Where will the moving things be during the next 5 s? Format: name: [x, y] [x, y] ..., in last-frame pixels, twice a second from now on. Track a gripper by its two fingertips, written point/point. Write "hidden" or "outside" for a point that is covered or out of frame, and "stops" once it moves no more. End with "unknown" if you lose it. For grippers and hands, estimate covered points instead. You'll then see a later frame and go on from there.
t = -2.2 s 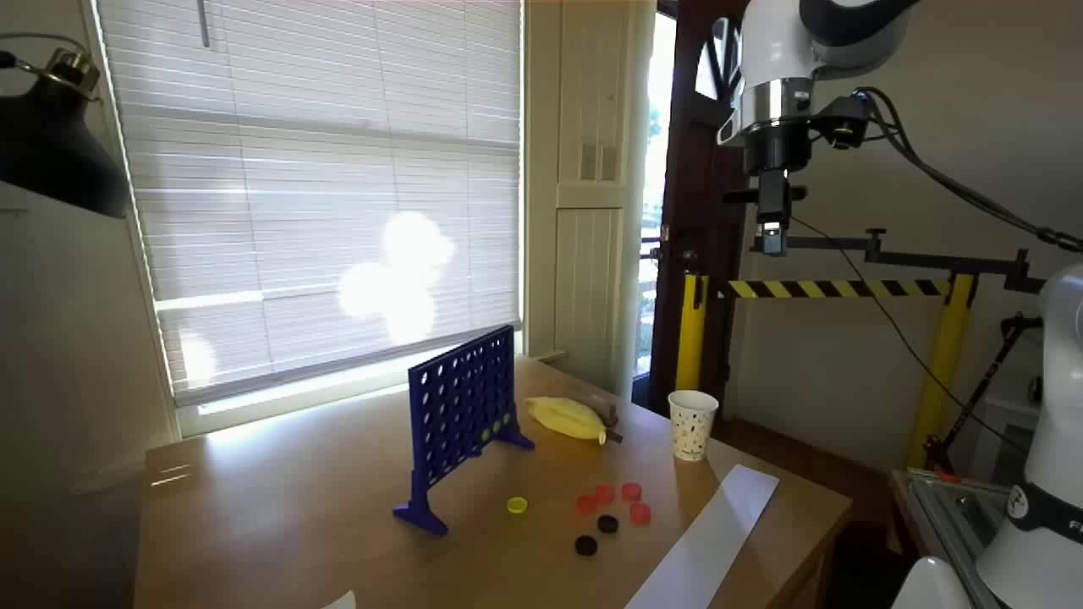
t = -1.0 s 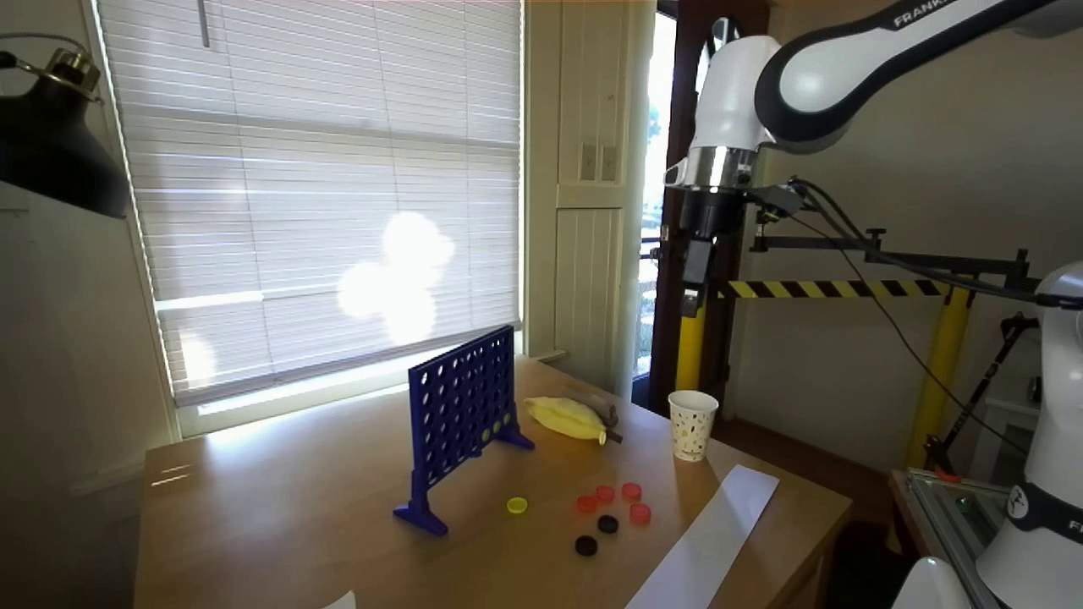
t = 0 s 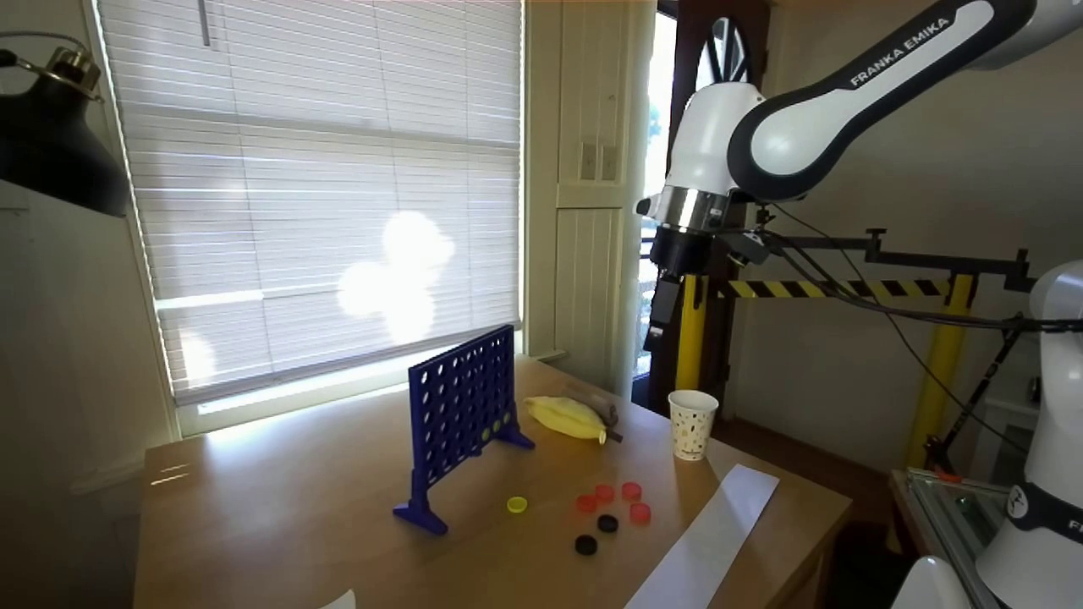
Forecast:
gripper: [655, 334]/[650, 350] [621, 366]/[619, 384] [590, 403]/[592, 429] [554, 426]/[549, 453] [550, 426]/[544, 453] [545, 436]/[535, 463] [540, 454]/[528, 482] [524, 470]/[511, 499] [513, 481]/[500, 512] [507, 487]/[494, 517] [507, 489]/[495, 517]

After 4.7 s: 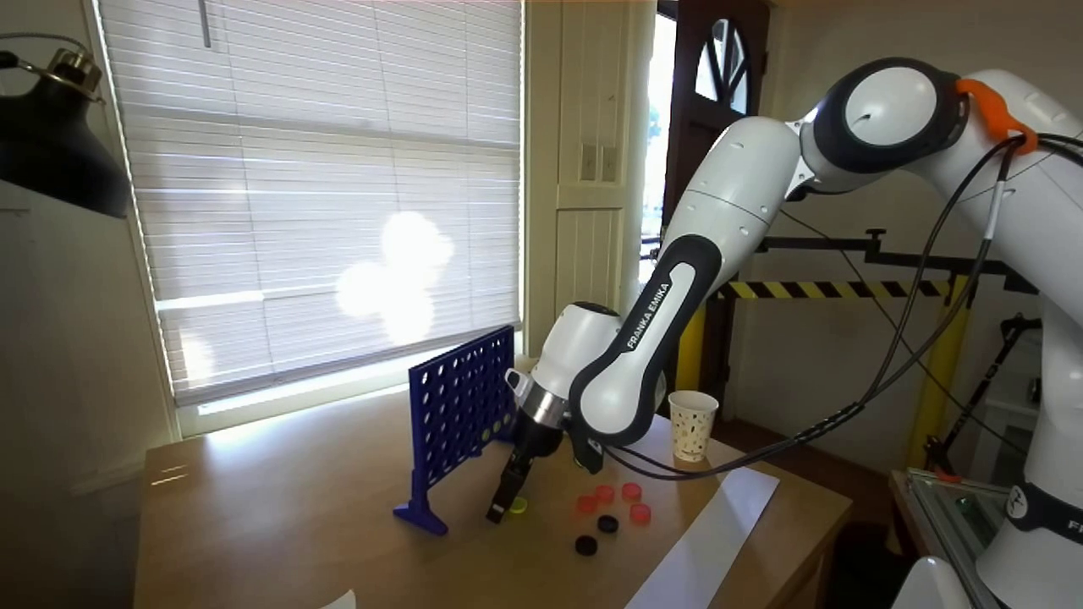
gripper: [507, 488]/[494, 517] [508, 488]/[496, 517] [509, 491]/[499, 515] [512, 490]/[502, 517] [513, 490]/[505, 511] [514, 491]/[508, 508] [526, 486]/[517, 514] [530, 485]/[522, 510] stops

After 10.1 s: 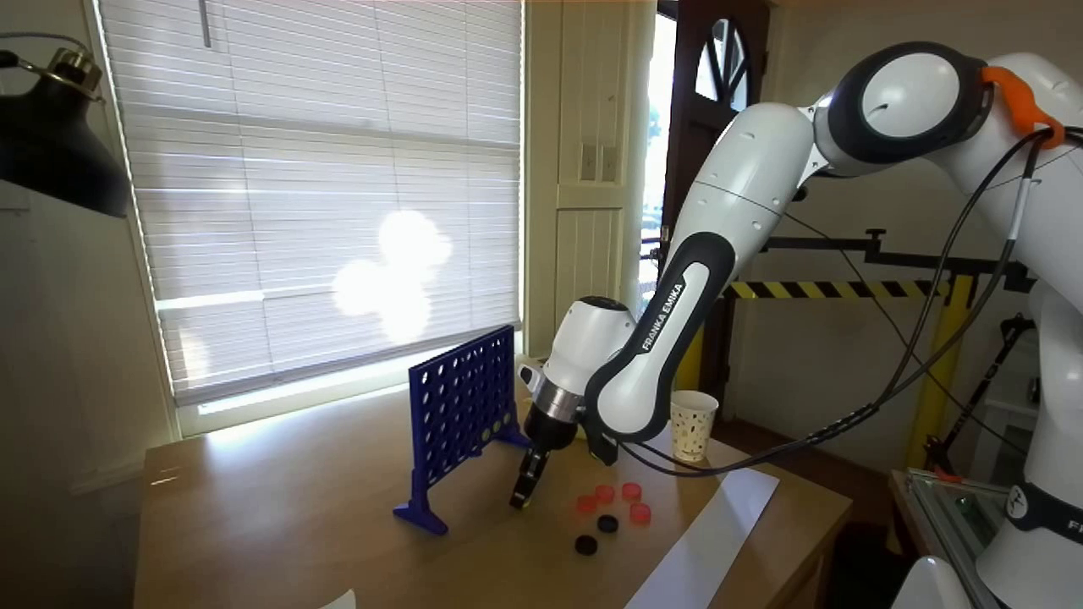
yellow game disc: [520, 501] [512, 493] [504, 477] [509, 443] [511, 415] [512, 388] [509, 368] [504, 352] [497, 338] [490, 331] [489, 330]
gripper: [521, 491]/[516, 503] [513, 485]/[508, 497] [506, 468]/[500, 480] [511, 434]/[505, 446] [512, 408]/[506, 419] [511, 377]/[504, 387] [509, 354]/[502, 364] [504, 341]/[496, 350] [498, 330]/[489, 338] [493, 321]/[484, 328] [492, 321]/[483, 328]

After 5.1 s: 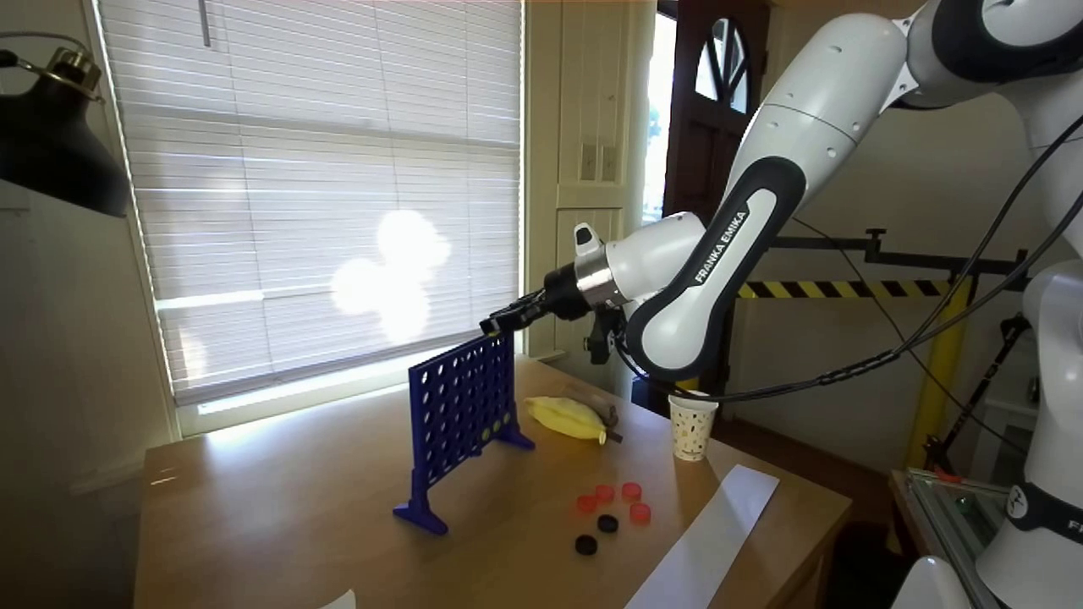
yellow game disc: [489, 330] [486, 331] [477, 332] [471, 335] [467, 337] stops
gripper: [492, 321]/[483, 328] [488, 322]/[479, 329] [480, 323]/[471, 330] [473, 326]/[464, 333] [470, 328]/[461, 335] stops

